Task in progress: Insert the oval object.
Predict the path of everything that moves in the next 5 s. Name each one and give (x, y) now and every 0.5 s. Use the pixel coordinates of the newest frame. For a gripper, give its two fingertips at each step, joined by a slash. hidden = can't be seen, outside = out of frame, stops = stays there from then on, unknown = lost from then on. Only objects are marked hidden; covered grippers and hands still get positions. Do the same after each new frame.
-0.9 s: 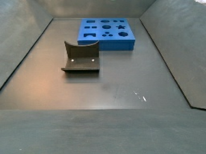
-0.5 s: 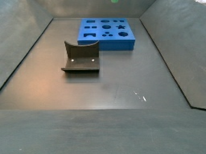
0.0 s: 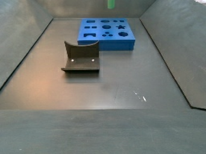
green oval peg: (111, 3) (109, 4) (110, 5) (110, 7) (104, 6) (105, 8) (105, 9) (105, 10) (105, 11) (105, 14) (105, 15)
robot gripper: outside outside outside outside outside outside outside outside (105, 3)/(105, 1) (105, 8)/(105, 6) (105, 9)/(105, 7)

